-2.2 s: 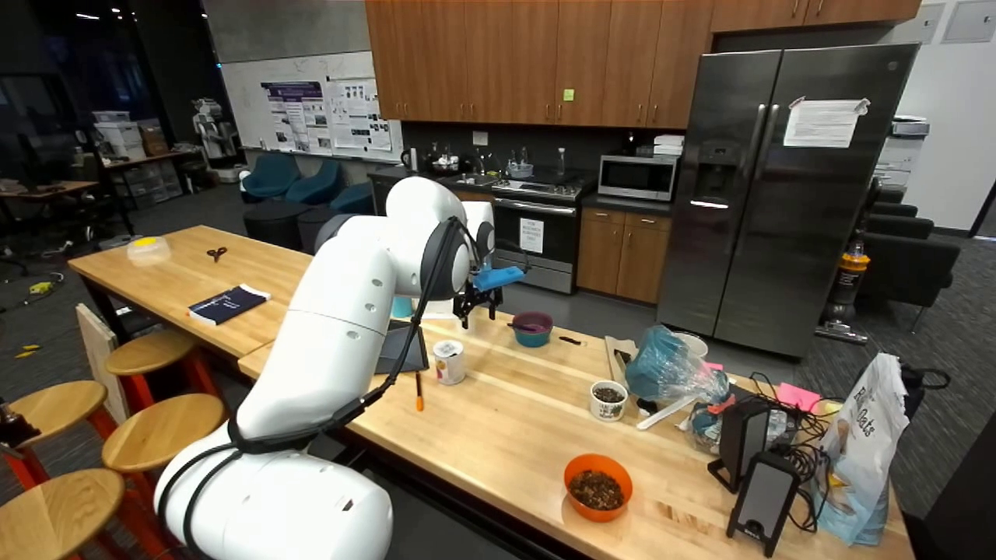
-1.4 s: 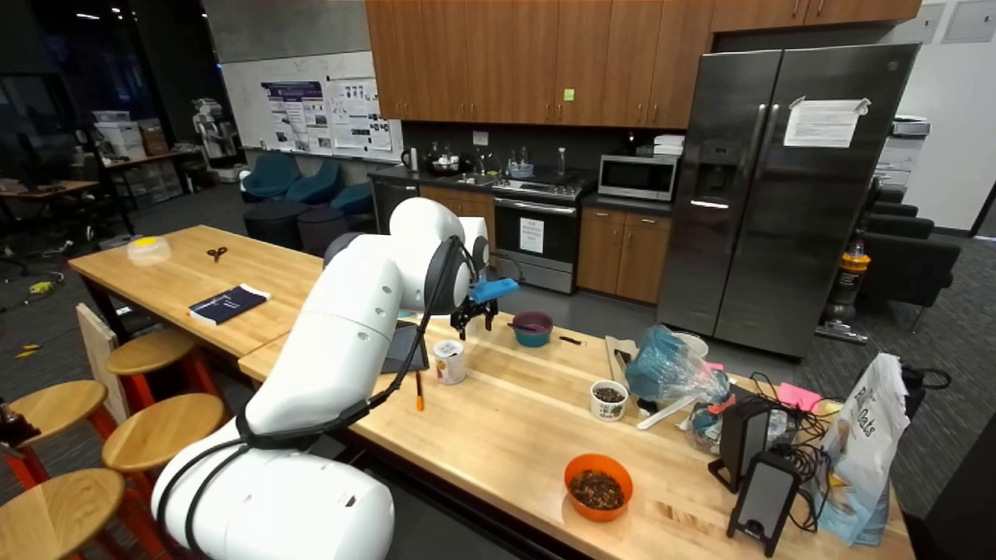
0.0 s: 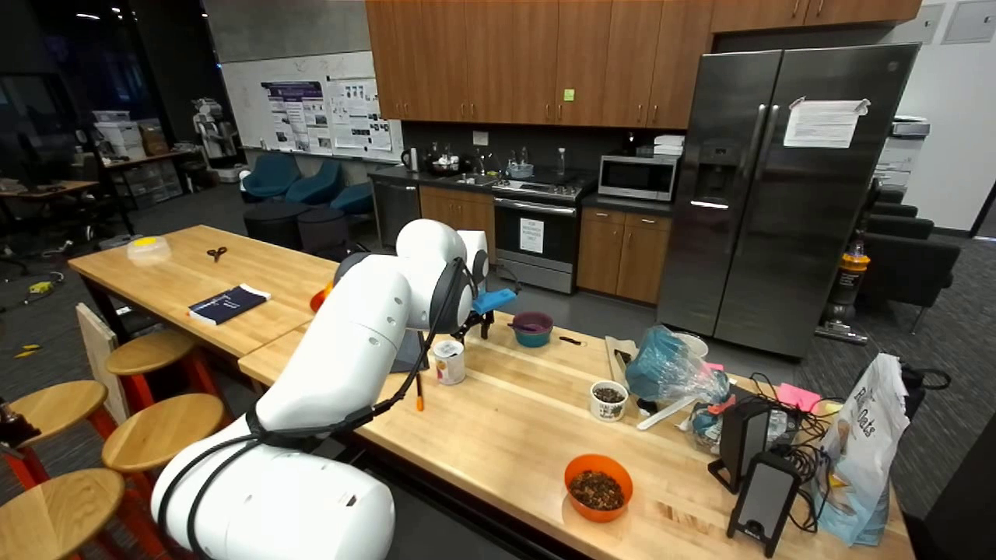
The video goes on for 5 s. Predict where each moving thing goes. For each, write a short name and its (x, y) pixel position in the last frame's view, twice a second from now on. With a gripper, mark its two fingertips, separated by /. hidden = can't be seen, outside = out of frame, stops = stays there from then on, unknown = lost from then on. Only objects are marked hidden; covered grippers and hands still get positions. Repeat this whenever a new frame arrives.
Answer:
gripper: (484, 338)/(463, 348) (481, 338)/(470, 343) (475, 341)/(475, 341) (473, 339)/(473, 339) (467, 323)/(467, 323) (450, 311)/(449, 311) (426, 309)/(426, 309) (420, 322)/(420, 322) (434, 335)/(434, 335) (437, 342)/(437, 342) (429, 350)/(429, 350)

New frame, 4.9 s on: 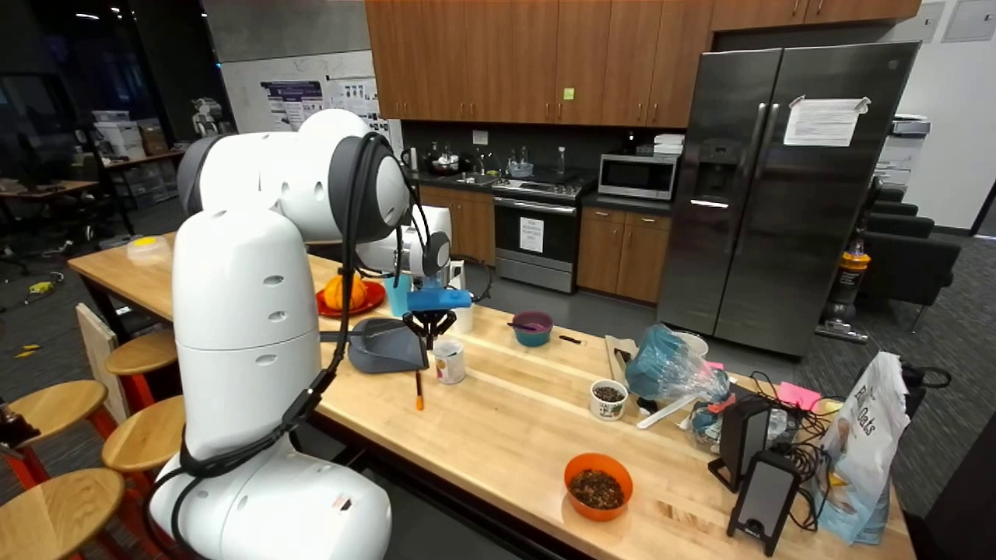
gripper: (430, 349)/(430, 349) (428, 352)/(427, 352) (429, 349)/(428, 349) (430, 346)/(429, 346) (433, 346)/(432, 346) (439, 348)/(426, 349) (443, 344)/(414, 346) (421, 323)/(387, 330) (413, 318)/(380, 329) (380, 310)/(348, 314) (395, 278)/(367, 272)

